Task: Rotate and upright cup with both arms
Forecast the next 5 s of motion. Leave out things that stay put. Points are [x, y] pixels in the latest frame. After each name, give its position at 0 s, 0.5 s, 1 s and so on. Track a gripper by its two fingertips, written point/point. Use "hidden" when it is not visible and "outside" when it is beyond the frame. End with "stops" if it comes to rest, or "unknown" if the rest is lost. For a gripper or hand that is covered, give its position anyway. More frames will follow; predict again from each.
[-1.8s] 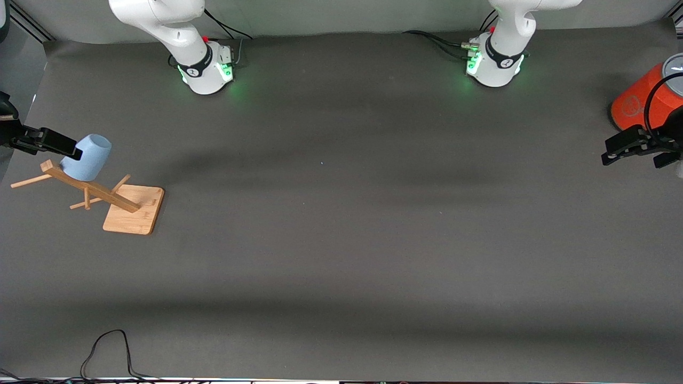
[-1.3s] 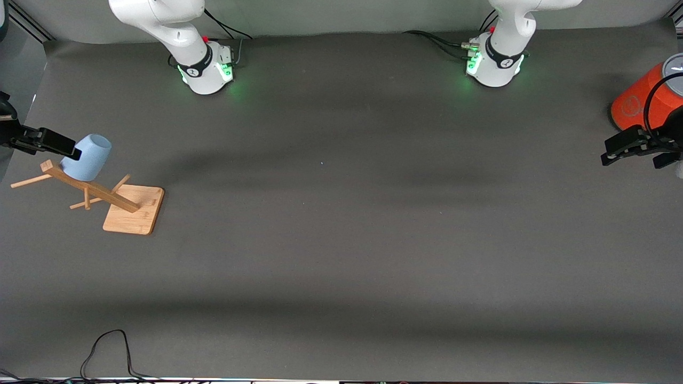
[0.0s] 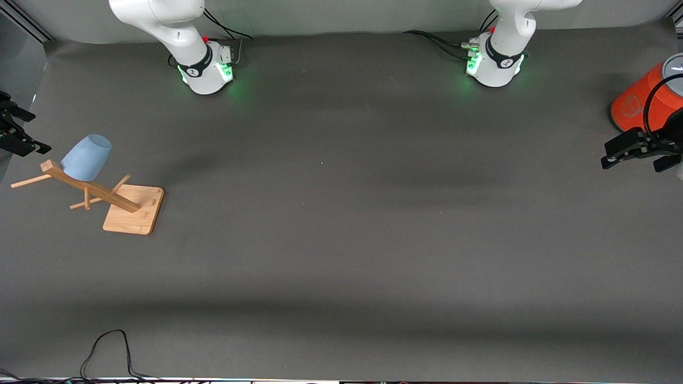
light blue cup: [86, 157] [86, 157] [86, 157] [86, 156] [86, 156] [88, 152] [109, 141] [178, 128] [245, 116] [284, 132] [323, 148]
robot's left gripper: [605, 165]/[654, 167] [605, 165]/[654, 168] [604, 166]/[653, 169] [604, 167]/[653, 169] [604, 167]/[653, 169] [605, 167]/[653, 169] [605, 167]/[654, 169] [605, 167]/[654, 170] [609, 170]/[657, 171] [617, 174]/[663, 173] [613, 175]/[657, 171]
robot's right gripper: [34, 120]/[48, 150] [55, 137]/[66, 165] [78, 142]/[89, 168] [82, 144]/[92, 169] [84, 147]/[93, 168] [84, 146]/[93, 167] [94, 133]/[105, 154] [151, 115]/[161, 138] [245, 108]/[251, 132] [316, 128]/[316, 152] [348, 141]/[347, 163]

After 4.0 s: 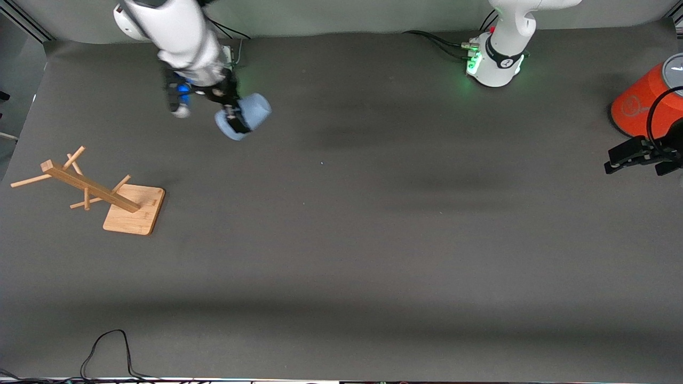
light blue cup: [243, 115] [282, 131] [321, 147] [360, 163] [364, 169] [367, 173] [367, 173] [366, 170] [367, 167] stops
robot's left gripper: [609, 170]/[656, 171] [617, 174]/[663, 173] [613, 175]/[658, 171] [603, 182]/[644, 178] [592, 187]/[631, 183] [592, 188]/[631, 182] [589, 189]/[627, 183] [546, 187]/[584, 182] [469, 186]/[506, 178] [391, 169]/[424, 160] [352, 146]/[379, 140]
robot's right gripper: [242, 107]/[248, 132] [313, 127]/[314, 151] [347, 140]/[346, 163] [357, 155]/[354, 175] [361, 163]/[358, 182] [363, 161]/[359, 185] [364, 152]/[360, 177] [324, 121]/[324, 154] [207, 122]/[223, 158] [103, 132]/[132, 156] [62, 157]/[100, 164]

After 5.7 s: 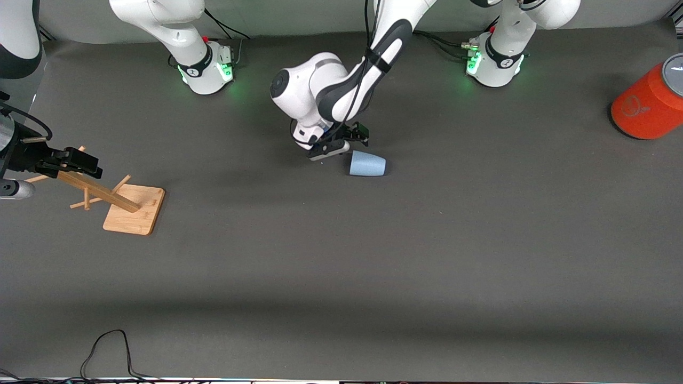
light blue cup: [367, 164] [365, 167] [364, 171] [364, 179] [364, 188] hidden [353, 181] stops
robot's left gripper: [342, 152]/[366, 144] [352, 161]/[365, 156] [361, 164]/[368, 161] [362, 165]/[366, 164] [367, 183]/[369, 182] [367, 187]/[368, 187] [359, 181]/[361, 180] [361, 178]/[366, 176] [353, 181]/[378, 171] [397, 207]/[428, 195] [522, 207]/[561, 198]

